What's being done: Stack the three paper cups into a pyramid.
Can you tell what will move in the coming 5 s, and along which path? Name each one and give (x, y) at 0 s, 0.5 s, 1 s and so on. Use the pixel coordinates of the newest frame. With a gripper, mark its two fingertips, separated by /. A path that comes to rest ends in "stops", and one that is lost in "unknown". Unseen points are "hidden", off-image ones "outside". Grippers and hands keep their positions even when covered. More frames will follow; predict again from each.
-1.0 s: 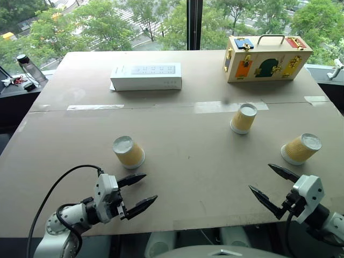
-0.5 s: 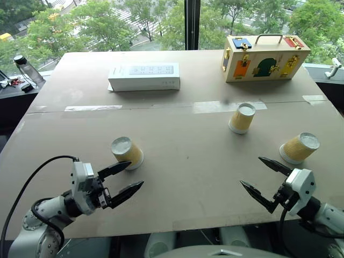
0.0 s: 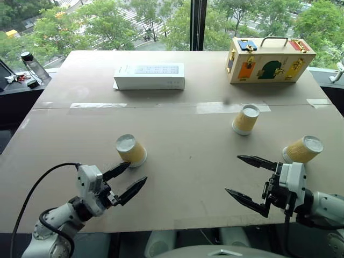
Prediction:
yellow ribbed paper cup: (132, 151) (132, 144) (139, 141) (155, 137) (174, 137) (177, 137) stops
yellow ribbed paper cup: (243, 119) (243, 119) (243, 119) (243, 119) (243, 119) (243, 119) (241, 118) (238, 116) (235, 116) (237, 116) (231, 119)
left gripper: (131, 162)/(147, 176) (127, 147)/(145, 159) (128, 133)/(146, 142) (150, 128)/(164, 137) (172, 123)/(185, 137) (166, 129)/(175, 150) (160, 133)/(168, 156) (161, 131)/(171, 153) (161, 130)/(171, 152) (162, 132)/(171, 155) (156, 139)/(166, 163)
right gripper: (225, 189)/(236, 156) (227, 187)/(241, 157) (228, 185)/(243, 156) (232, 182)/(249, 156) (237, 176)/(259, 155) (246, 132)/(272, 119) (239, 107)/(259, 101) (228, 105)/(247, 102) (226, 105)/(245, 102) (228, 106)/(248, 103) (224, 112)/(243, 107)

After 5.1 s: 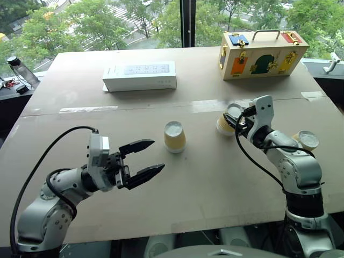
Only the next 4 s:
yellow ribbed paper cup: (230, 120) (215, 128) (208, 133) (202, 138) stops
yellow ribbed paper cup: (300, 149) (300, 149) (300, 149) (300, 149) (302, 148) (263, 111) (193, 114) (187, 119) (189, 120)
left gripper: (155, 141)/(165, 164) (151, 148)/(158, 172) (156, 150)/(159, 176) (160, 152)/(160, 180) (162, 151)/(160, 182) (144, 137)/(153, 159) (110, 148)/(120, 164) (110, 150)/(121, 167) (126, 150)/(139, 166)
right gripper: (223, 113)/(242, 108) (233, 126)/(255, 116) (260, 132)/(286, 122) (288, 138)/(317, 127) (292, 139)/(315, 136) (257, 105)/(278, 95) (184, 113)/(196, 94) (178, 129)/(190, 99) (223, 134)/(234, 106)

